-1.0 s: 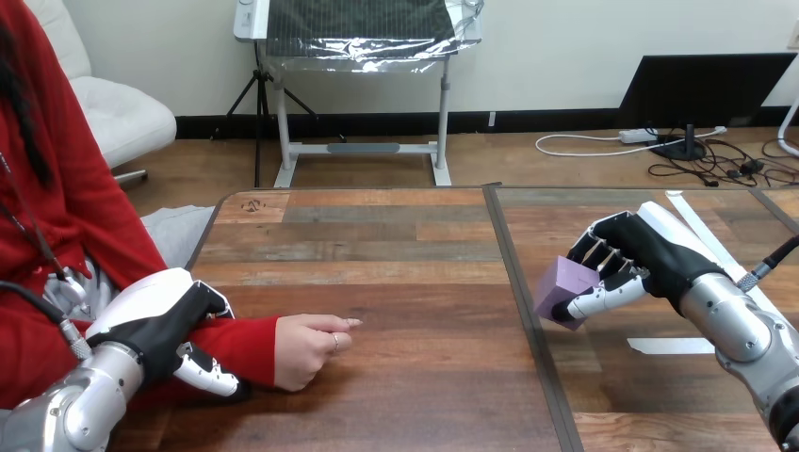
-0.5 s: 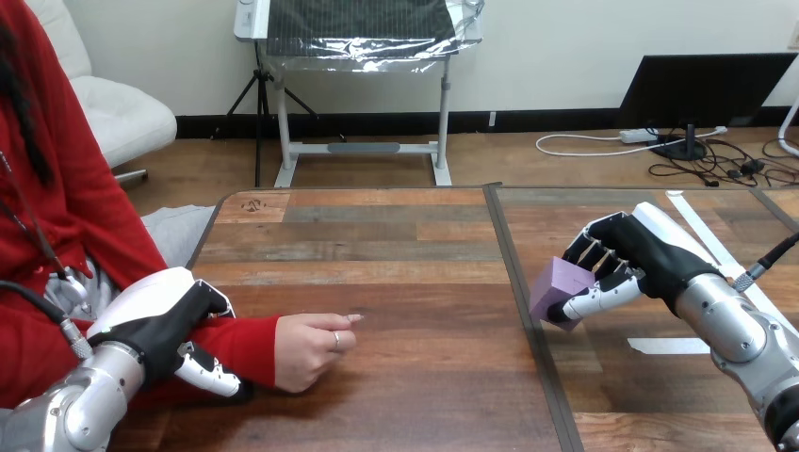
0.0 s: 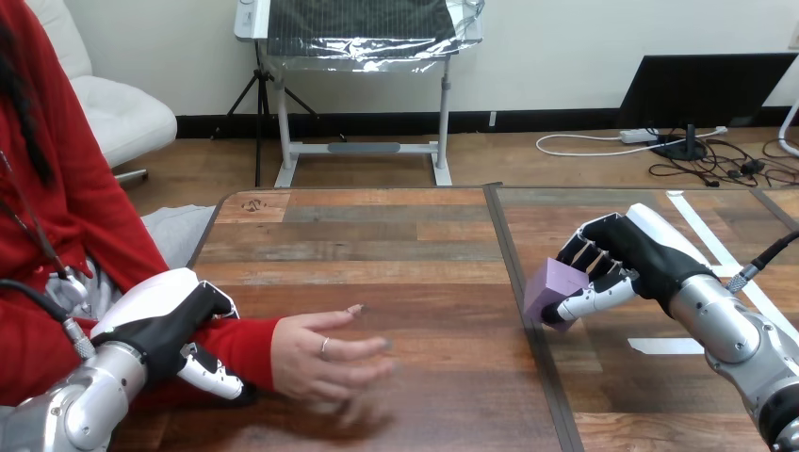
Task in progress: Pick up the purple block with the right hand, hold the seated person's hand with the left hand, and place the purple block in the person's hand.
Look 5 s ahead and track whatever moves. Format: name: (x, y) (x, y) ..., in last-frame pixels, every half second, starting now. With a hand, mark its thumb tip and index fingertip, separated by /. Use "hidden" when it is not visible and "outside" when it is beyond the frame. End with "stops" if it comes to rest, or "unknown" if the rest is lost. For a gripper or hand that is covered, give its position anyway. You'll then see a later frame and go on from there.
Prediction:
purple block: (556, 295) (554, 292) (551, 282) (538, 269) (518, 265) (501, 271) (484, 274) (461, 270) (447, 265) (440, 262) (441, 257)
left robot hand: (251, 396)/(236, 325) (255, 396)/(239, 324) (262, 387)/(247, 318) (274, 370)/(259, 300) (283, 353)/(266, 282) (286, 343)/(269, 273) (290, 339)/(273, 269) (300, 333)/(281, 263) (312, 324)/(291, 255) (326, 314)/(302, 248) (333, 308)/(309, 242)
right robot hand: (543, 315)/(556, 263) (541, 312)/(555, 260) (538, 302)/(554, 251) (525, 291)/(542, 238) (506, 287)/(523, 234) (487, 290)/(504, 239) (468, 292)/(486, 241) (446, 289)/(463, 238) (434, 288)/(447, 235) (428, 288)/(435, 234) (429, 284)/(435, 230)
human hand: (366, 308)/(390, 345) (365, 310)/(402, 352) (374, 309)/(414, 344) (385, 291)/(429, 314) (394, 272)/(441, 287) (399, 269)/(447, 277) (406, 269)/(453, 276) (417, 263)/(461, 268) (423, 256)/(464, 261) (424, 249)/(462, 256) (426, 243)/(464, 251)

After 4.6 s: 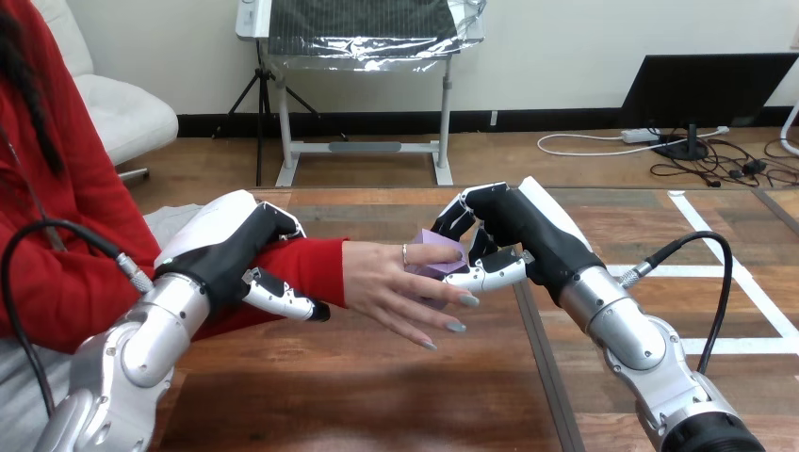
purple block: (438, 261) (441, 256) (444, 251) (447, 247) (449, 242) (451, 231) (442, 221) (427, 235) (368, 287) (308, 325) (278, 310)
left robot hand: (328, 312)/(305, 246) (334, 306)/(309, 241) (340, 301)/(314, 235) (346, 296)/(321, 230) (360, 294)/(341, 226) (407, 278)/(388, 211) (449, 230)/(423, 172) (451, 221)/(427, 170) (430, 242)/(415, 194) (404, 248)/(397, 205) (368, 251)/(388, 192)
right robot hand: (427, 288)/(433, 234) (430, 284)/(435, 229) (433, 279)/(437, 225) (436, 274)/(438, 222) (437, 271)/(438, 218) (436, 261)/(433, 206) (436, 246)/(429, 197) (434, 228)/(424, 207) (450, 211)/(423, 212) (464, 207)/(424, 218) (482, 237)/(434, 236)
human hand: (424, 247)/(462, 255) (427, 242)/(465, 250) (429, 237)/(468, 245) (431, 233)/(471, 240) (432, 228)/(472, 235) (433, 216)/(473, 224) (422, 200)/(461, 206) (407, 222)/(456, 252) (344, 274)/(392, 297) (282, 311)/(328, 333) (265, 296)/(306, 323)

